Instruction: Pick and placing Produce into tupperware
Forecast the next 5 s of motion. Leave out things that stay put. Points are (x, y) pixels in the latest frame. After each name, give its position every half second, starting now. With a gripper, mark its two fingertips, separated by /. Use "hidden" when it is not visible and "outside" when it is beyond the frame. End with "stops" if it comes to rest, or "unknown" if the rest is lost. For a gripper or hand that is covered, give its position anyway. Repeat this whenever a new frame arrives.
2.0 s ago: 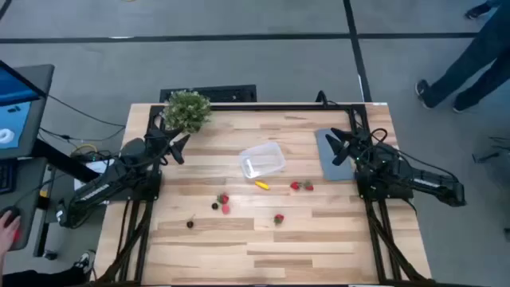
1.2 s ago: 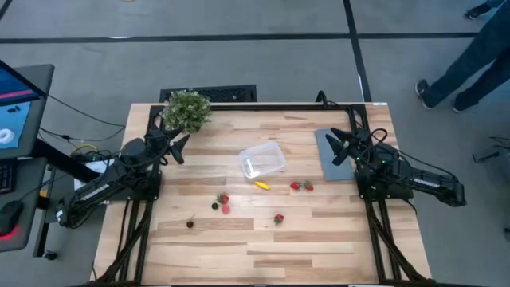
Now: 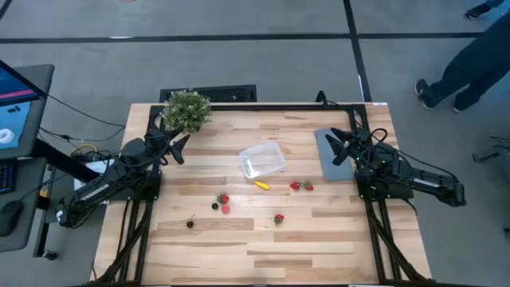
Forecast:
robot's right gripper: (326, 135)/(331, 129) (326, 135)/(331, 129) (326, 135)/(332, 128) (325, 137)/(331, 129) (323, 143)/(327, 134) (323, 162)/(328, 149) (310, 193)/(315, 179) (307, 195)/(314, 182) (306, 192)/(313, 180) (304, 192)/(310, 181) (304, 191)/(309, 183)

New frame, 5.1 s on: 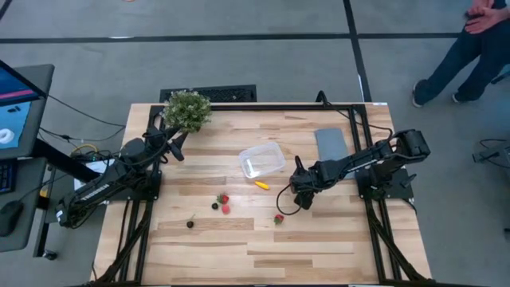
red strawberry: hidden hidden hidden hidden hidden (268, 139) hidden hidden (274, 160) stops
robot's right gripper: (304, 191)/(308, 183) (305, 191)/(309, 184) (306, 190)/(310, 183) (301, 179)/(306, 171) (271, 150)/(276, 143) (261, 148)/(267, 140) (259, 159)/(261, 156) (279, 157)/(280, 155) (286, 151)/(290, 146) (285, 160)/(292, 149) (287, 179)/(294, 168)

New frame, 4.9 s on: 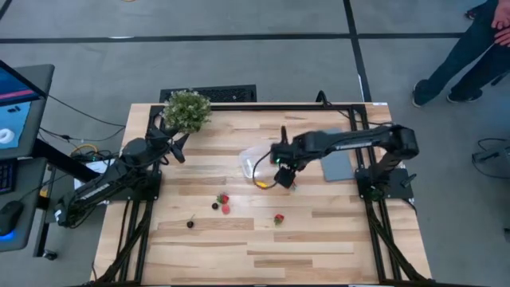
robot's right gripper: (286, 174)/(293, 164) (287, 191)/(293, 179) (287, 191)/(293, 179) (287, 190)/(294, 179) (287, 192)/(293, 182) (288, 190)/(292, 183) (290, 189)/(294, 182) (286, 178)/(290, 171) (260, 155)/(265, 148) (256, 155)/(260, 148) (257, 167)/(261, 160)

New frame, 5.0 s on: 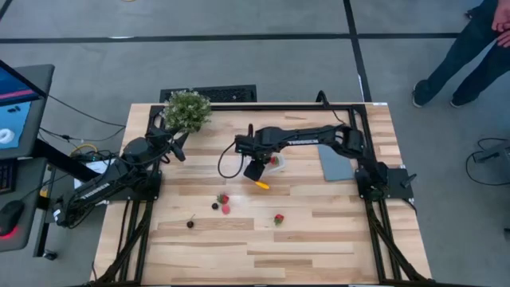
robot's right gripper: (257, 167)/(261, 160) (257, 168)/(262, 160) (257, 161)/(262, 153) (272, 167)/(276, 158) (278, 196)/(280, 184) (281, 222)/(278, 207) (279, 226)/(276, 212) (282, 228)/(279, 214) (280, 226)/(278, 213) (279, 224)/(278, 215) (282, 213)/(281, 205)

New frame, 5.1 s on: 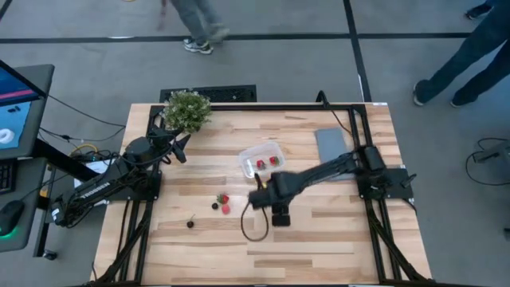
robot's right gripper: (279, 207)/(279, 197) (256, 160)/(259, 151) (253, 163)/(256, 155) (254, 170)/(257, 162) (254, 163)/(258, 152) (257, 176)/(262, 165) (259, 180)/(268, 171) (263, 193)/(271, 184) (261, 189)/(269, 180) (259, 193)/(266, 185) (260, 191)/(265, 186)

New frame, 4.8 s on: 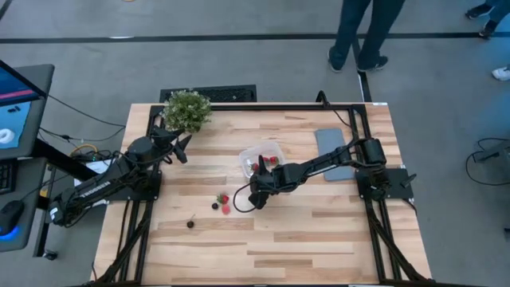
robot's left gripper: (185, 130)/(191, 136) (185, 130)/(191, 136) (185, 130)/(191, 136) (185, 130)/(191, 136) (185, 130)/(191, 136) (185, 130)/(191, 136) (185, 130)/(191, 136) (185, 130)/(191, 136) (185, 130)/(191, 136) (186, 129)/(192, 135) (200, 143)/(201, 153)
robot's right gripper: (258, 193)/(265, 185) (261, 189)/(264, 186) (261, 189)/(263, 187) (259, 188)/(261, 185) (260, 171)/(262, 169) (262, 160)/(264, 158) (262, 162)/(263, 159) (260, 164)/(262, 161) (259, 166)/(264, 159) (258, 147)/(265, 136) (288, 146)/(295, 136)

